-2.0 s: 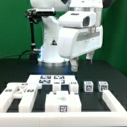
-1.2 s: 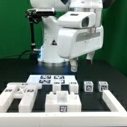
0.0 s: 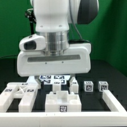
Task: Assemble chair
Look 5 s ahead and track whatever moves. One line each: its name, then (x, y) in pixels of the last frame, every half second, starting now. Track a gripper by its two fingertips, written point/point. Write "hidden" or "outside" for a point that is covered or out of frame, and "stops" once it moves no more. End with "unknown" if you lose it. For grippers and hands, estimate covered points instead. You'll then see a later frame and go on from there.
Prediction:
white chair seat: (63, 102) (63, 102) (67, 102) (71, 102) (75, 102) (87, 105) (96, 106) stops
gripper: (45, 87)/(67, 85) (42, 103)/(64, 101) (49, 103)/(58, 103) (53, 103)/(54, 103) (53, 103)/(54, 103) (75, 110)/(76, 110) (78, 110)/(79, 110) (72, 110)/(85, 110) (67, 111)/(90, 110) (66, 99)/(89, 98) (66, 80)/(88, 80)

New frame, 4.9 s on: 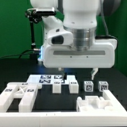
white chair leg: (74, 86) (74, 86) (74, 86) (75, 86) (76, 86) (77, 85) (81, 77) (82, 79) (99, 71) (107, 76) (110, 82)
gripper: (67, 80)/(88, 79) (66, 80)/(86, 80) (67, 80)/(86, 81) (68, 86)/(86, 87) (71, 88)/(82, 88) (73, 88)/(80, 88) (77, 79)/(85, 78) (77, 80)/(86, 79) (92, 69)/(102, 68) (100, 70)/(111, 68) (103, 75)/(114, 74)

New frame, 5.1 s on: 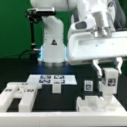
white chair seat: (96, 106) (96, 106) (95, 106) (94, 106) (94, 106) (94, 106) (94, 106) (93, 105) (96, 106) stops
white chair leg: (110, 84) (112, 93) (112, 96) (111, 98) (111, 97) (111, 97) (111, 97) (107, 97) (110, 98) (112, 98) (112, 98)
gripper: (105, 76)/(115, 75) (108, 85)/(118, 84) (107, 91)/(117, 90) (103, 92)/(120, 90) (100, 93)/(123, 90) (102, 91)/(126, 87) (95, 95)/(120, 91) (102, 94)/(114, 93) (103, 94)/(113, 95) (104, 92)/(110, 95) (102, 92)/(125, 95)

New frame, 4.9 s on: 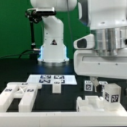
gripper: (100, 92)/(122, 95) (101, 93)/(126, 93) (103, 95)/(124, 93) (108, 94)/(120, 95) (111, 94)/(118, 96) (97, 94)/(121, 95) (97, 95)/(122, 93) (105, 94)/(120, 93) (109, 93)/(119, 95) (111, 93)/(117, 96) (102, 92)/(125, 95)

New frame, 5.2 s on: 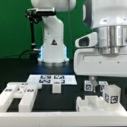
white chair seat: (96, 106) (96, 106) (96, 106) (96, 106) (96, 106) (92, 104) (92, 105) stops
white chair leg: (112, 99) (112, 99) (113, 99) (113, 99) (112, 99) (107, 99) stops
gripper: (100, 92)/(125, 94) (103, 94)/outside (108, 94)/(120, 95) (110, 93)/(119, 96) (113, 94)/(117, 97) (111, 94)/(110, 98) (111, 93)/(110, 99) (107, 73)/(109, 77) (100, 72)/(105, 76) (85, 68)/(95, 70) (76, 73)/(92, 74)

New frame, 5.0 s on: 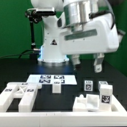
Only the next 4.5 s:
white chair leg: (57, 86) (57, 86) (57, 86) (57, 86) (57, 86) (57, 86) (57, 86) (56, 86) (57, 81) (62, 71)
gripper: (76, 73)/(92, 74) (63, 80)/(82, 82) (53, 82)/(73, 82) (53, 82)/(72, 82) (50, 79)/(69, 79) (48, 84)/(67, 85) (46, 86)/(65, 87) (49, 86)/(62, 87) (51, 86)/(58, 87) (59, 66)/(68, 66)

